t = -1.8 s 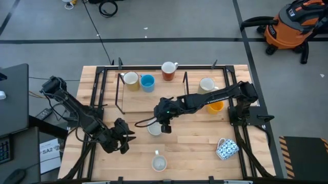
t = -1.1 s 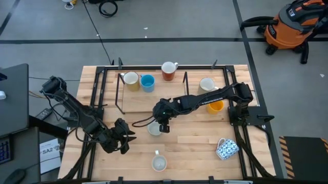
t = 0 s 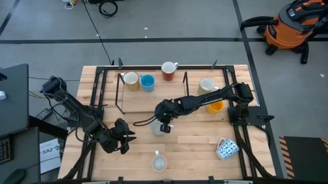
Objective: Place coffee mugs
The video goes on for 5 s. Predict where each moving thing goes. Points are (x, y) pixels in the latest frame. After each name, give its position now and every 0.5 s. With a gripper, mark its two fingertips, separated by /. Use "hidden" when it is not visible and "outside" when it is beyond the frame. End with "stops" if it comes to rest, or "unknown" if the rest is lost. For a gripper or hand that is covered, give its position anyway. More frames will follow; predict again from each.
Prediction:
grey mug with white interior: (159, 128) (151, 123) (137, 99) (136, 99) (135, 100) (135, 100) (136, 99) (136, 98) stops
robot's left gripper: (135, 134)/(136, 137) (130, 140)/(131, 144) (129, 143)/(129, 147) (129, 142)/(129, 146) (129, 143)/(129, 147) (129, 143)/(129, 147) (129, 143)/(129, 147) (129, 143)/(129, 147) (129, 143)/(129, 147) (129, 143)/(129, 147) (132, 146)/(132, 150)
robot's right gripper: (159, 120)/(159, 119) (152, 114)/(152, 114) (142, 91)/(143, 90) (139, 88)/(139, 88) (138, 92)/(139, 91) (139, 92)/(140, 91) (139, 92)/(140, 91) (138, 90)/(140, 89) (136, 90)/(138, 88) (134, 88)/(135, 86) (156, 94)/(155, 92)

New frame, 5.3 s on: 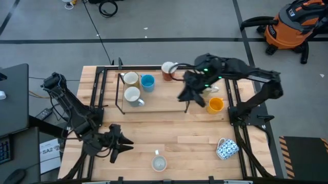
bright yellow mug: (215, 105) (215, 105) (215, 105) (215, 105) (215, 105) (216, 106) (218, 109) (211, 118) (202, 124) (200, 122) (199, 123)
robot's right gripper: (180, 102)/(180, 99) (212, 108)/(212, 105) (218, 116)/(219, 113) (220, 112)/(220, 109) (219, 113)/(219, 110) (220, 113)/(220, 110) (222, 116)/(222, 115) (208, 127)/(209, 126) (200, 129)/(201, 129) (196, 127)/(197, 126) (193, 128)/(196, 126)

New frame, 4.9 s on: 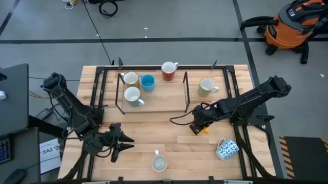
bright yellow mug: (199, 123) (199, 124) (199, 124) (199, 124) (199, 124) (199, 125) (199, 129) (191, 129) (172, 119) (163, 109) (156, 98)
robot's left gripper: (134, 142)/(134, 146) (134, 142)/(134, 146) (134, 142)/(134, 146) (134, 142)/(134, 146) (134, 142)/(134, 146) (134, 142)/(134, 146) (134, 142)/(134, 146) (139, 136)/(140, 140) (141, 133)/(141, 137) stops
robot's right gripper: (194, 128)/(196, 126) (192, 129)/(195, 125) (198, 117)/(200, 113) (203, 117)/(205, 112) (202, 119)/(204, 114) (201, 122)/(202, 118) (201, 123)/(201, 122) (197, 129)/(197, 128) (178, 115)/(178, 114) (161, 97)/(161, 97) (159, 94)/(160, 93)

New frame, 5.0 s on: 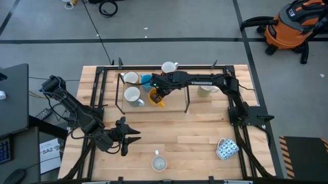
bright yellow mug: (156, 98) (151, 98) (150, 98) (150, 97) stops
robot's right gripper: (159, 94)/(160, 93) (154, 94)/(155, 93) (154, 94)/(155, 93) (151, 93)/(153, 91) (151, 92)/(154, 90) (152, 91)/(155, 88) (159, 77)/(161, 73) (166, 70)/(168, 66) (168, 73)/(169, 69) (167, 73)/(168, 70) (165, 76)/(166, 73)

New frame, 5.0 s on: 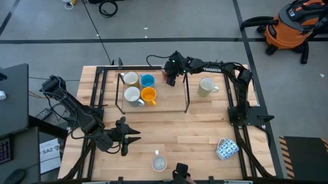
red-brown mug with white interior: (169, 71) (169, 71) (168, 71) (167, 73) (165, 76) (164, 79) (162, 83) stops
robot's right gripper: (165, 76)/(166, 73) (165, 75)/(166, 73) (165, 74)/(165, 73) (161, 68)/(161, 67) (161, 76)/(162, 75) (161, 83)/(162, 82) (160, 87)/(160, 86) (159, 88)/(159, 87) stops

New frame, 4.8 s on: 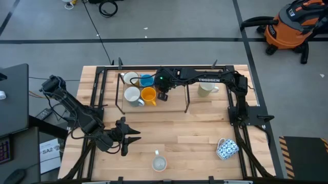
robot's right gripper: (158, 88)/(159, 86) (157, 88)/(158, 85) (157, 89)/(158, 84) (157, 86)/(158, 81) (176, 74)/(178, 69) (204, 67)/(206, 62) (210, 69)/(213, 64) (211, 75)/(213, 70) (205, 77)/(207, 73) (205, 80)/(207, 76) (206, 82)/(208, 78)

